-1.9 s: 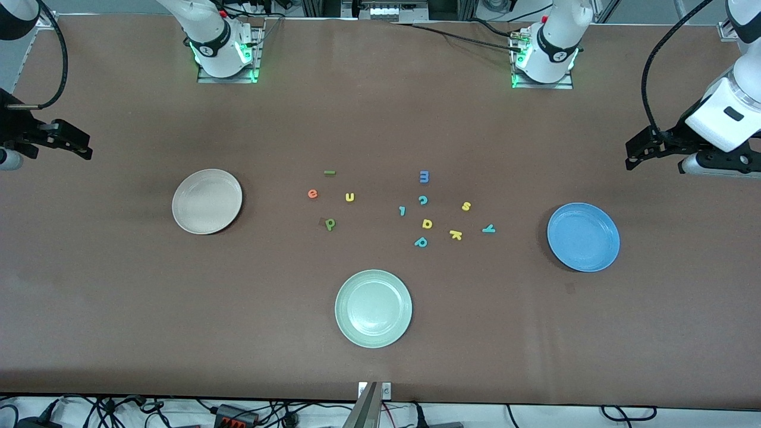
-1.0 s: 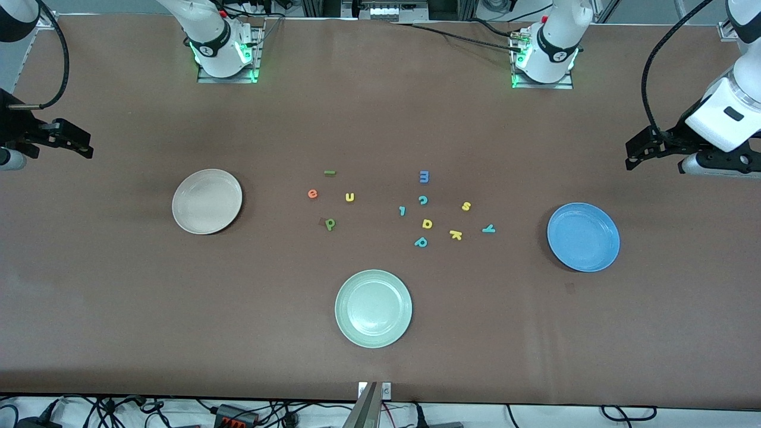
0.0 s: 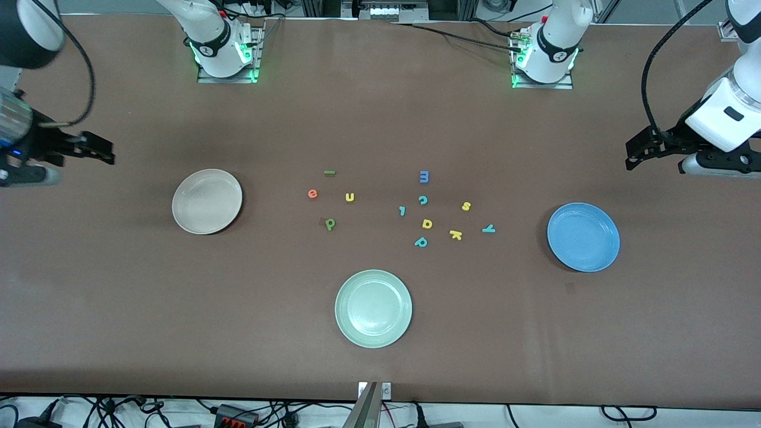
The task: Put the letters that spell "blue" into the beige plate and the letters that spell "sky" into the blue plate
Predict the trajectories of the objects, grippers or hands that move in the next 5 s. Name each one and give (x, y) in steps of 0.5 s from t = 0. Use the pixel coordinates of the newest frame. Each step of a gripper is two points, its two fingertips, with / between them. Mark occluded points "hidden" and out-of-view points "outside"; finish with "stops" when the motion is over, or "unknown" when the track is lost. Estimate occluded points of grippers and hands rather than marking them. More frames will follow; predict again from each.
robot's left gripper: (629, 166)/(677, 170) (629, 166)/(677, 170) (629, 166)/(677, 170) (628, 166)/(677, 170) (626, 163)/(674, 166) (620, 164)/(667, 168) (584, 198)/(625, 204) (522, 235)/(558, 236) (473, 232)/(506, 230) (447, 233)/(478, 233) (445, 233)/(466, 234)
robot's right gripper: (64, 162)/(110, 160) (174, 187)/(212, 177) (223, 192)/(259, 184) (252, 194)/(285, 184) (263, 197)/(296, 188) (272, 198)/(304, 190) (287, 200)/(318, 193) (294, 197)/(320, 192) (300, 198)/(321, 194) (302, 197)/(320, 194) (307, 195)/(316, 193)

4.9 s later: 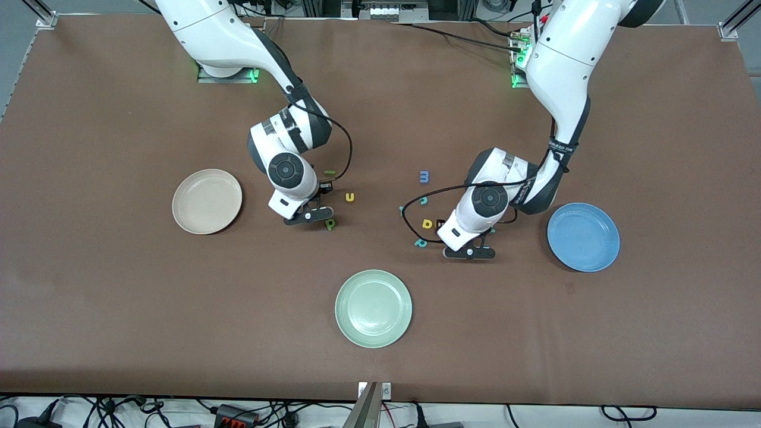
teal letter y: (489, 228) (489, 228) hidden hidden (489, 228) (489, 228) hidden hidden hidden hidden (565, 221)
robot's left gripper: (443, 232)/(470, 233) (450, 235)/(461, 235) (474, 235)/(486, 235) (546, 235)/(559, 235) (568, 236)/(586, 237) (504, 231)/(537, 232) (473, 229)/(504, 228) (475, 229)/(500, 228) (483, 231)/(495, 230) (509, 228)/(522, 227) (570, 224)/(583, 225)
robot's right gripper: (306, 196)/(317, 194) (303, 199)/(311, 198) (229, 214)/(239, 215) (212, 204)/(221, 205) (202, 200)/(229, 203) (243, 191)/(275, 186) (284, 176)/(310, 158) (313, 179)/(330, 153) (320, 185)/(328, 158) (331, 177)/(336, 152) (330, 180)/(333, 158)

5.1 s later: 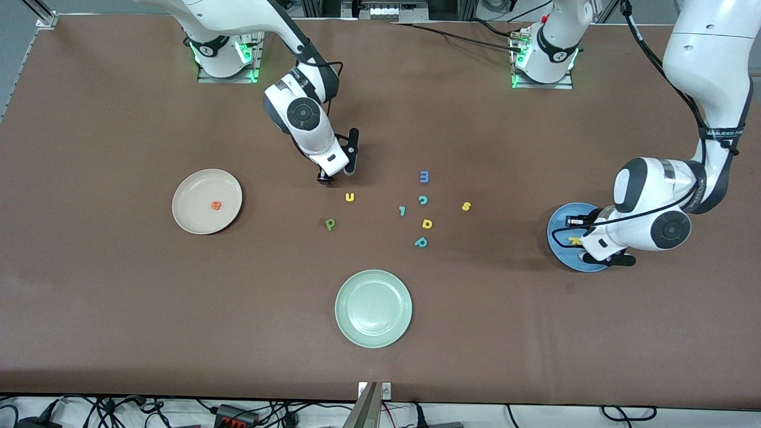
yellow letter s: (466, 206) (466, 206) hidden hidden hidden hidden hidden hidden hidden (571, 234) (571, 234)
robot's left gripper: (569, 221)/(582, 222) (551, 216)/(581, 218) (473, 201)/(505, 202) (457, 200)/(486, 204) (462, 204)/(480, 208) (465, 205)/(475, 207) (468, 207)/(474, 208) (504, 207)/(512, 208) (571, 217)/(579, 218) (573, 220)/(587, 221) (577, 221)/(613, 224)
robot's right gripper: (330, 180)/(333, 159) (330, 178)/(332, 167) (331, 174)/(331, 172) (313, 183)/(314, 180) (246, 192)/(247, 190) (209, 190)/(211, 188) (207, 199)/(221, 184) (235, 215)/(266, 203) (282, 224)/(313, 217) (312, 222)/(336, 216) (317, 223)/(337, 217)

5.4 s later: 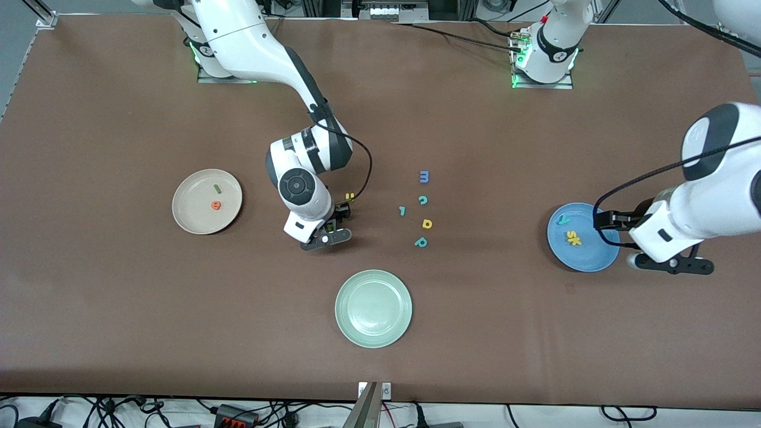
green letter b: (329, 224) (329, 224) hidden hidden hidden hidden hidden hidden (196, 201) stops
robot's left gripper: (599, 225)/(641, 228) (623, 196)/(671, 199) (621, 187)/(670, 192) (624, 171)/(672, 175) (620, 172)/(668, 176) stops
robot's right gripper: (320, 225)/(339, 220) (322, 226)/(336, 222) (323, 227)/(332, 225) (274, 222)/(284, 220) (214, 208)/(224, 207) (194, 202)/(204, 200) (187, 206)/(207, 203) (243, 210)/(274, 202) (302, 202)/(331, 200) (340, 196)/(358, 196) (343, 194)/(361, 193)

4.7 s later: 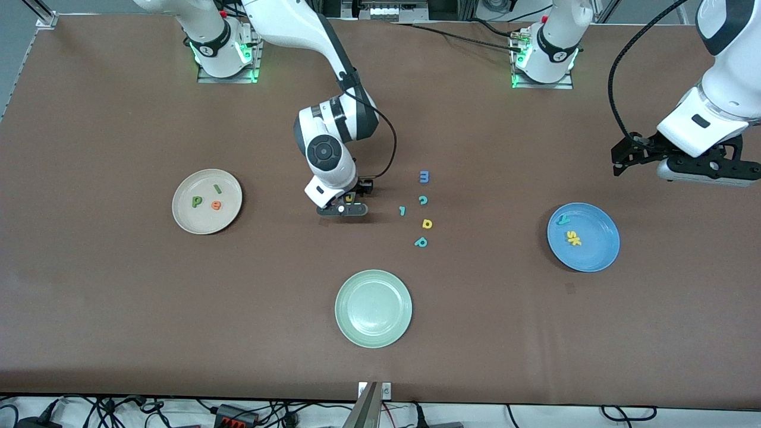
yellow letter u: (350, 197) (350, 197) (350, 197) hidden hidden hidden hidden hidden hidden hidden (231, 197)
robot's right gripper: (343, 194)/(361, 193) (342, 194)/(361, 193) (344, 198)/(363, 197) (342, 199)/(360, 198) (347, 200)/(355, 200) (322, 212)/(331, 212) (252, 211)/(260, 210) (229, 201)/(237, 200) (220, 198)/(229, 196) (201, 202)/(230, 197) (198, 207)/(231, 201)

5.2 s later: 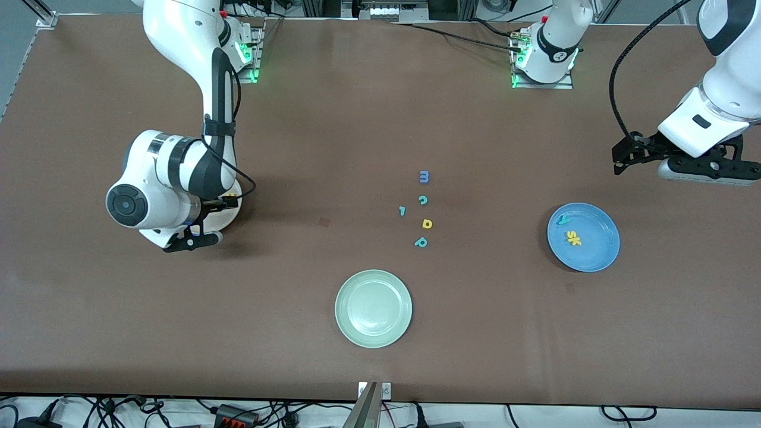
robot's right gripper: (198, 210)/(231, 204) (198, 227)/(232, 223) (190, 220)/(225, 219) (112, 216)/(151, 220) (49, 199)/(93, 204) (44, 188)/(92, 190) (49, 174)/(96, 176) (51, 157)/(98, 159) stops

